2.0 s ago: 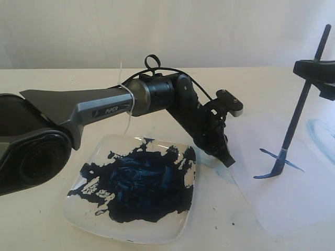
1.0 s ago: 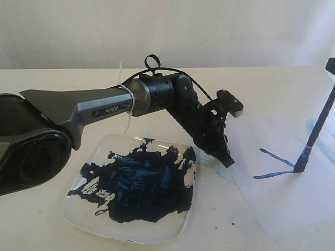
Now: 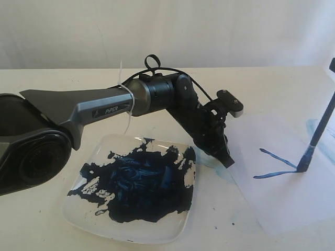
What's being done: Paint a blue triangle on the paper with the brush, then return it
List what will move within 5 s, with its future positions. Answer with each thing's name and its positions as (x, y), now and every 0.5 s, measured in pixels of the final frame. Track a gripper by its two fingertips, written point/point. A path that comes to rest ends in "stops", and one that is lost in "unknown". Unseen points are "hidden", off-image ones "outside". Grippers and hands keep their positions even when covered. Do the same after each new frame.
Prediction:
black paintbrush: (333, 102) (330, 98) (307, 86) (303, 75) (318, 91) (321, 101) (314, 110) (318, 114) (318, 115) (314, 116) (311, 120)
robot's right gripper: (333, 65)/outside outside (313, 36)/(316, 35) (304, 23)/(306, 24) outside (332, 40)/outside outside (332, 75)/outside outside outside (334, 75)/outside

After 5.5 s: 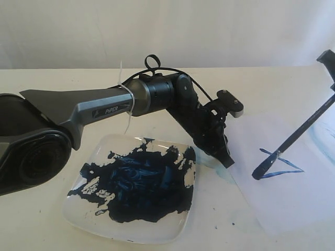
black paintbrush: (309, 123) (315, 125) (315, 128) (315, 129) (315, 125) (315, 122) (314, 120) (311, 118) (311, 112) (311, 112) (316, 102)
robot's right gripper: (334, 85)/outside outside outside outside outside outside outside (334, 88)/outside outside outside outside

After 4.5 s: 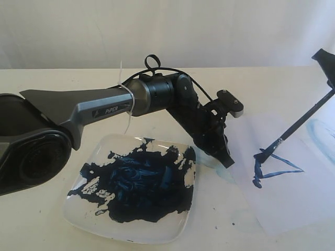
black paintbrush: (311, 112) (316, 102) (322, 87) (312, 72) (307, 68) (301, 71) (287, 71) (281, 75) (281, 76) (280, 78) (278, 80)
robot's left gripper: (234, 153)/(235, 154) (234, 153)/(235, 154) (234, 153)/(235, 154) (234, 153)/(235, 154) (234, 158)/(235, 160) stops
robot's right gripper: outside outside outside outside (307, 17)/(311, 17) (286, 21)/(290, 21) (278, 38)/(282, 38) (274, 45)/(277, 44) (274, 45)/(277, 44) (274, 45)/(278, 44) (271, 51)/(275, 50)

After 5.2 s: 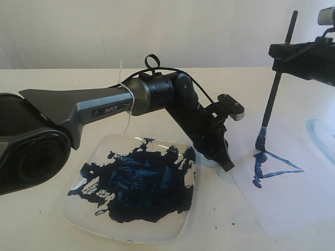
black paintbrush: (277, 81) (274, 86) (271, 91) (267, 97) (268, 95) (271, 89) (270, 94) (269, 94) (270, 96) (271, 99) (274, 101)
robot's right gripper: (270, 51)/(274, 50) (266, 56)/(270, 56) (263, 62)/(266, 62) (258, 67)/(261, 67) (256, 67)/(259, 67) (263, 50)/(266, 50) (260, 57)/(263, 57) (261, 57)/(264, 56) (260, 63)/(263, 62) (262, 66)/(265, 66) (265, 70)/(268, 70)

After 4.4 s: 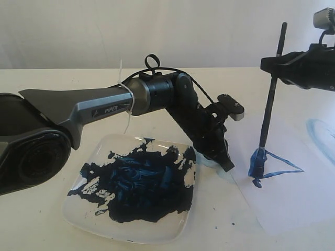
black paintbrush: (271, 99) (274, 101) (277, 103) (284, 104) (298, 105) (301, 95) (297, 78) (294, 81) (291, 85) (296, 87) (302, 89)
robot's right gripper: (261, 65)/(265, 65) (264, 68)/(267, 68) (268, 71)/(271, 71) (276, 71)/(279, 71) (287, 71)/(292, 70) (298, 69)/(302, 68) (289, 44)/(293, 44) (280, 48)/(284, 47) (282, 54)/(286, 54) (289, 58)/(293, 58) (293, 61)/(298, 61)

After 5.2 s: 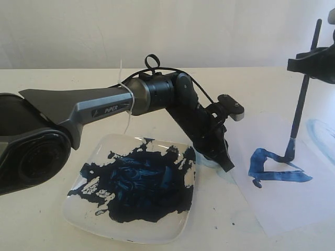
black paintbrush: (304, 90) (313, 93) (319, 98) (323, 96) (330, 79) (327, 65) (292, 61) (237, 59) (178, 93) (177, 115) (187, 131)
robot's left gripper: (234, 161)/(236, 162) (234, 161)/(236, 162) (234, 161)/(236, 162) (234, 161)/(236, 162) (240, 126)/(241, 128) (176, 83)/(178, 84) (108, 71)/(109, 72) outside outside outside outside
robot's right gripper: (297, 61)/(301, 61) (307, 61)/(311, 61) (311, 65)/(315, 64) (310, 68)/(314, 68) (327, 31)/(332, 31) outside outside outside (193, 55)/(196, 59) (195, 87)/(197, 91) (197, 113)/(199, 117)

